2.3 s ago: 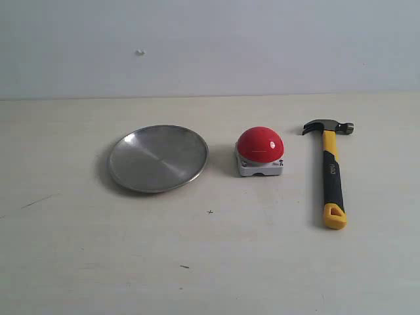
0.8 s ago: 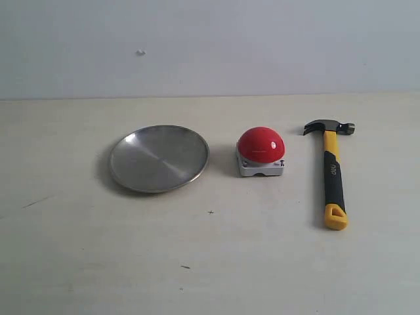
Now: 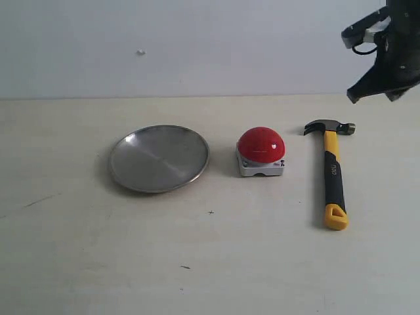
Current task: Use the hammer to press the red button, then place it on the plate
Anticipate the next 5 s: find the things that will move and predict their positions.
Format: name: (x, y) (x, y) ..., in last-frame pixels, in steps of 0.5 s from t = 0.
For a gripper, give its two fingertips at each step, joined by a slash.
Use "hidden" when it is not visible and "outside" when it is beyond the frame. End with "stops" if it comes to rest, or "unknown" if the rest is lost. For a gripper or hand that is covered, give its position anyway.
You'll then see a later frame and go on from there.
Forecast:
black and yellow claw hammer: (332, 169) (332, 169) (332, 169) (333, 170) (335, 171) (341, 159) (350, 131) (354, 110) (360, 106) (380, 92) (385, 90)
robot's left gripper: outside outside outside outside outside outside outside outside outside (100, 145)/(100, 145) (274, 136)/(280, 136)
robot's right gripper: (392, 96)/(392, 96) (344, 125)/(352, 126) (322, 142)/(344, 145) (320, 148)/(341, 151) (323, 152)/(343, 155) (323, 147)/(339, 150) (325, 130)/(341, 132) (329, 118)/(346, 119) (336, 104)/(353, 105) (352, 76)/(370, 78) (356, 52)/(375, 54)

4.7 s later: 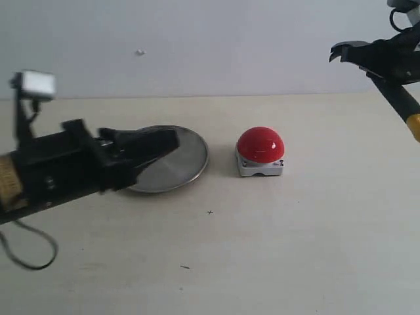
black and yellow claw hammer: (388, 87) (383, 92) (376, 93) (360, 88) (356, 85) (343, 86) (343, 88) (337, 90) (337, 92) (334, 89) (333, 91)
robot's left gripper: (183, 140)/(183, 140) (310, 123)/(332, 118) (343, 121)/(369, 106) (359, 119)/(384, 102) (361, 132)/(386, 115) (363, 128)/(390, 112) (359, 125)/(386, 107) (356, 131)/(385, 110) (363, 129)/(384, 116) (364, 127)/(381, 118) (361, 130)/(377, 122)
robot's right gripper: (363, 60)/(382, 62) (350, 58)/(370, 59) (350, 54)/(369, 57) (336, 49)/(355, 50) (337, 46)/(356, 48) (320, 49)/(339, 50) (322, 50)/(340, 53) (311, 51)/(331, 52) (310, 54)/(330, 54) stops

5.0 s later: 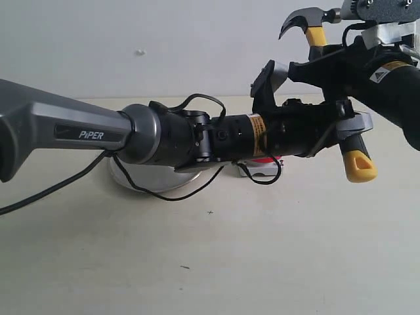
black and yellow claw hammer: (333, 91) (337, 98) (365, 116) (341, 114) (310, 83) (212, 67) (196, 74) (213, 112) (217, 120) (211, 109) (210, 103)
robot's left gripper: (361, 130)/(377, 122) (360, 135)/(377, 128) (361, 146)/(377, 141) (326, 148)/(340, 146) (303, 114)/(313, 107) (194, 98)/(201, 92) (177, 101)/(187, 100) (195, 138)/(208, 143) (192, 145)/(205, 150) (184, 139)/(198, 143) (195, 173)/(208, 178)
robot's right gripper: (308, 54)/(328, 53) (304, 47)/(338, 45) (314, 12)/(356, 10) outside outside (331, 100)/(374, 94) (333, 154)/(375, 147) (338, 191)/(379, 184) (345, 198)/(376, 193) (368, 194)/(369, 194) (368, 194)/(369, 194)

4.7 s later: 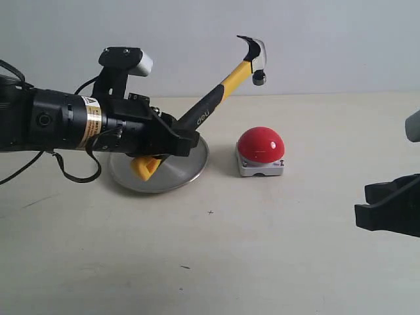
black and yellow claw hammer: (209, 105) (211, 102) (206, 98) (172, 105) (152, 130) (154, 139) (155, 141) (159, 148) (163, 153) stops
robot's left gripper: (185, 134)/(199, 138) (199, 188)/(212, 193) (187, 122)/(202, 125) (150, 126)/(159, 120) (149, 158)/(154, 147) (151, 164)/(155, 151) (151, 164)/(155, 152) (135, 172)/(144, 151) (115, 161)/(118, 151) (89, 122)/(89, 122) outside
robot's right gripper: (368, 194)/(369, 194) (368, 194)/(369, 194) (369, 199)/(369, 199) (369, 201)/(369, 201) (369, 201)/(369, 201) (369, 201)/(369, 201) (369, 204)/(369, 204) (369, 204)/(369, 204) (369, 190)/(369, 190) outside outside

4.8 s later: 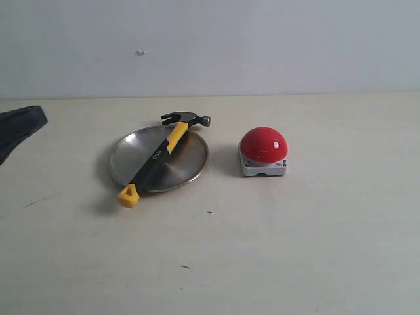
robot's left gripper: (42, 113)/(43, 113) outside outside stops

